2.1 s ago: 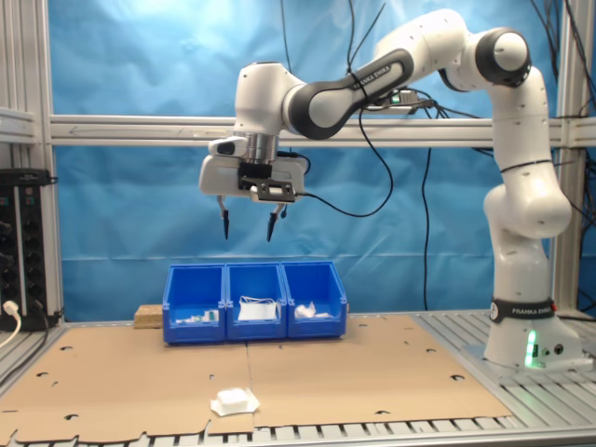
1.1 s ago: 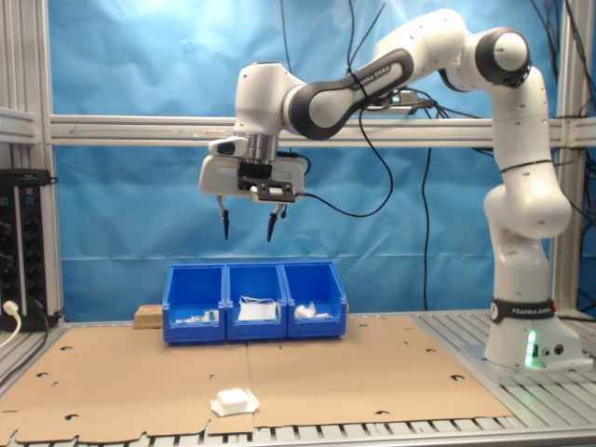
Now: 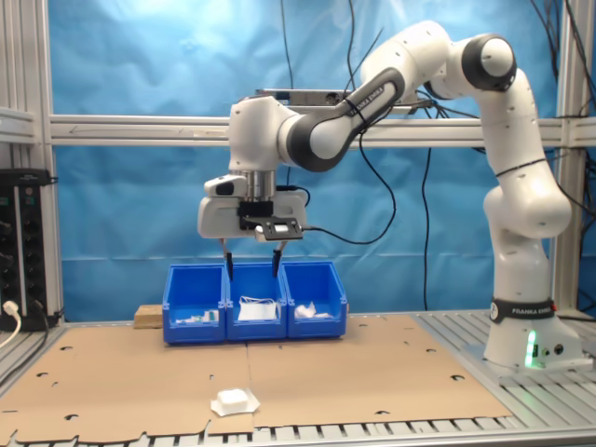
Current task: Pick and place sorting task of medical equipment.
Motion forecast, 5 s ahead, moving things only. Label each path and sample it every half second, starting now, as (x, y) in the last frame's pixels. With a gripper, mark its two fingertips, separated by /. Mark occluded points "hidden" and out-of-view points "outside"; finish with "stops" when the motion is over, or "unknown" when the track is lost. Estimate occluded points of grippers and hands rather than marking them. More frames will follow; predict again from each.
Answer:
gripper: (232, 281)/(273, 278) (227, 331)/(269, 326) (226, 373)/(268, 368) (211, 382)/(253, 381) (200, 374)/(242, 376) (202, 374)/(243, 375) (204, 375)/(245, 376) (214, 383)/(255, 382) (219, 393)/(260, 391) stops

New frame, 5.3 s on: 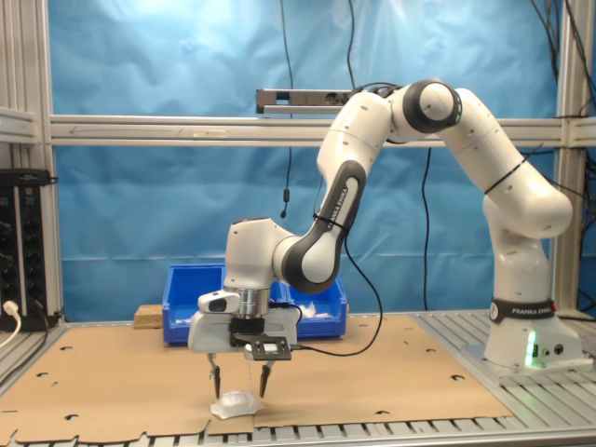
white wrapped gauze packet: (235, 404) (235, 405) (235, 405) (236, 405) (237, 404) (238, 404) (238, 404) (239, 404) (239, 403) (239, 403) (234, 392)
gripper: (219, 396)/(260, 395) (219, 397)/(261, 396) (217, 396)/(259, 395) (216, 396)/(258, 395) (217, 400)/(260, 398) (222, 407)/(264, 405) (222, 408)/(264, 405) (222, 408)/(264, 405) (222, 408)/(264, 405) (235, 405)/(247, 405) (234, 400)/(241, 400)

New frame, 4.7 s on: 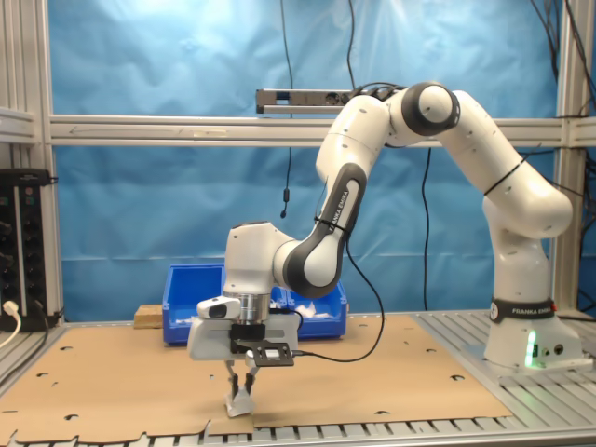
white wrapped gauze packet: (239, 402) (231, 385) (246, 326) (265, 272) (297, 241) (311, 241) (313, 243) (314, 244) stops
gripper: (236, 405)/(244, 404) (228, 389)/(236, 389) (224, 331)/(231, 332) (262, 272)/(268, 273) (293, 244)/(298, 244) (308, 243)/(313, 243) (309, 245)/(314, 245) (310, 247)/(315, 247) stops

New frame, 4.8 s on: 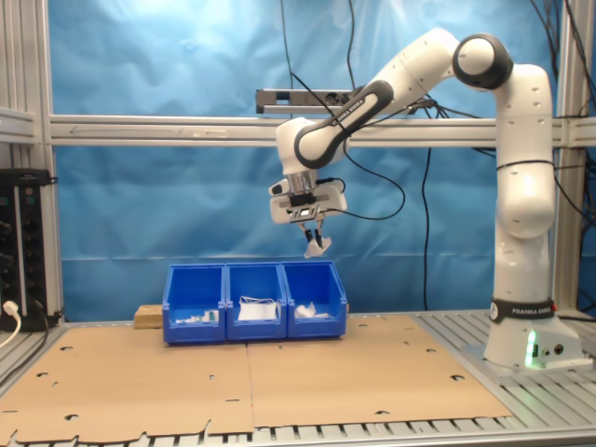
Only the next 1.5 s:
white wrapped gauze packet: (318, 247) (317, 249) (322, 310) (322, 310)
gripper: (314, 249)/(319, 249) (314, 249)/(319, 249) (306, 251)/(327, 248) (296, 250)/(324, 247)

